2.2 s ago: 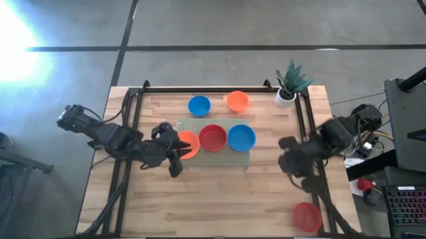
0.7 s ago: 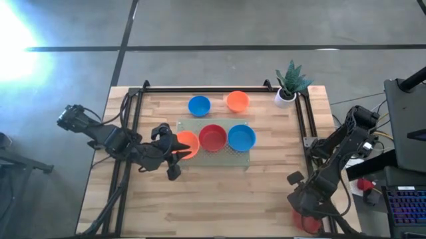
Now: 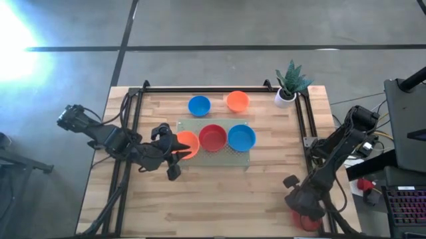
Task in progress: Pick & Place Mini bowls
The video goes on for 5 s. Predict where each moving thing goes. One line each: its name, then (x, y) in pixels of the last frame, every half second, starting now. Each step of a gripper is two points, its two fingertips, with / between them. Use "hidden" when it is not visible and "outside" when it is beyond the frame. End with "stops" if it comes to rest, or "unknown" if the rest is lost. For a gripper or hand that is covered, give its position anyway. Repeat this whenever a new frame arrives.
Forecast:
red mini bowl: (307, 217) (304, 218) (298, 220) (286, 217) (256, 187) (234, 148) (228, 143) (222, 137) (218, 134) (215, 136) (214, 137)
robot's right gripper: (298, 207)/(297, 205) (296, 207)/(296, 207) (294, 216)/(294, 216) (282, 207)/(282, 207) (253, 172)/(253, 172) (238, 136)/(238, 136) (226, 122)/(226, 122) (223, 126)/(223, 126) (223, 126)/(223, 126) (220, 126)/(222, 124) (222, 118)/(223, 116)

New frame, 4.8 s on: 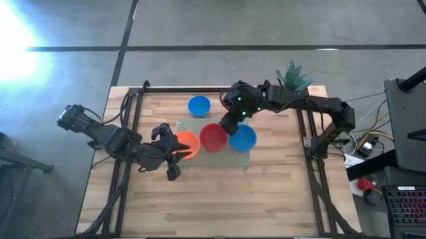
orange mini bowl: hidden (238, 102) (238, 102) (238, 102) (238, 102) (238, 102) (238, 102) (238, 102) (238, 99) (236, 84) (230, 77)
robot's left gripper: (190, 148)/(191, 152) (191, 129)/(193, 132) (186, 101)/(189, 103) (184, 95)/(187, 97) (186, 98)/(188, 100) (186, 98)/(188, 100) (186, 98)/(188, 100) (186, 98)/(188, 100) (186, 98)/(188, 100) (186, 98)/(188, 100) (189, 95)/(191, 98)
robot's right gripper: (220, 123)/(222, 120) (228, 108)/(228, 107) (241, 88)/(241, 88) (254, 75)/(254, 75) (250, 86)/(251, 86) (244, 93)/(246, 92) (244, 95)/(246, 94) (244, 96)/(246, 95) (245, 97)/(245, 97) (243, 77)/(243, 77) (238, 68)/(238, 68)

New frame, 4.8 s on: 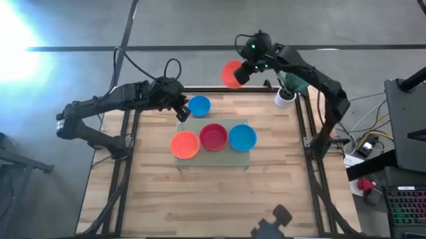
orange mini bowl: (234, 74) (224, 81) (221, 82) (218, 83) (218, 83) (218, 83) (215, 83) (207, 94) (197, 107) (185, 135) (184, 144)
robot's left gripper: (186, 97)/(188, 100) (196, 90)/(198, 94) (204, 81)/(206, 85) (201, 75)/(204, 78) (205, 77)/(207, 80) (204, 76)/(206, 79) (204, 76)/(204, 76) (202, 74)/(202, 74) (190, 87)/(190, 87) (183, 122)/(183, 122) (184, 132)/(184, 132)
robot's right gripper: (242, 67)/(242, 67) (232, 71)/(232, 71) (226, 72)/(226, 72) (225, 73)/(225, 73) (225, 73)/(225, 73) (224, 74)/(224, 74) (224, 75)/(224, 74) (222, 75)/(225, 70) (229, 86)/(232, 79) (236, 85)/(238, 79) (236, 87)/(237, 81)

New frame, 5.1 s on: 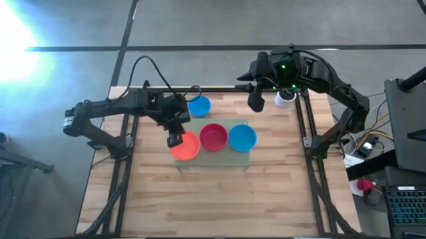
robot's left gripper: (184, 132)/(184, 132) (184, 133)/(184, 133) (186, 131)/(186, 131) (186, 130)/(186, 130) (186, 130)/(186, 130) (186, 129)/(186, 132) (188, 123)/(189, 126) (179, 106)/(181, 109) (176, 99)/(177, 101) (180, 100)/(182, 101) (185, 101)/(187, 102)

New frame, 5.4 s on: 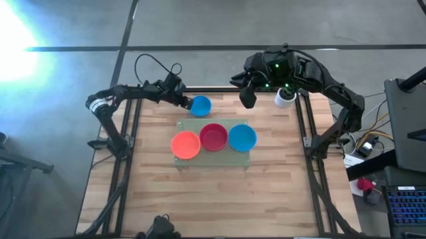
blue mini bowl: (200, 106) (210, 109) (211, 109) (211, 109) (211, 109) (211, 109) (211, 109) (213, 110) (214, 106) (219, 96) (245, 105)
robot's left gripper: (188, 102)/(190, 103) (197, 105)/(199, 106) (196, 95)/(197, 96) (182, 91)/(183, 93) (175, 90)/(176, 92) stops
robot's right gripper: (231, 82)/(232, 79) (230, 82)/(232, 79) (229, 77)/(231, 75) (224, 89)/(225, 87) (221, 100)/(223, 99) (218, 105)/(221, 103) (219, 104)/(222, 102) (221, 107)/(223, 106) (221, 104)/(221, 104) (225, 89)/(225, 89) (249, 96)/(249, 96)

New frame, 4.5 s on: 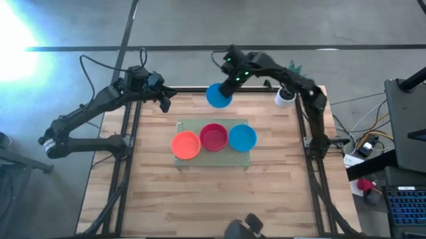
blue mini bowl: (219, 96) (245, 105) (245, 124) (245, 128) (244, 132) (244, 134) stops
robot's right gripper: (225, 89)/(225, 89) (249, 96)/(249, 96) (248, 113)/(248, 113) (249, 121)/(249, 121) (247, 122)/(247, 122) (246, 124)/(246, 123) (242, 123)/(243, 120) (241, 119)/(242, 118) (242, 121)/(242, 121) (243, 119)/(243, 119) (247, 123)/(247, 123)

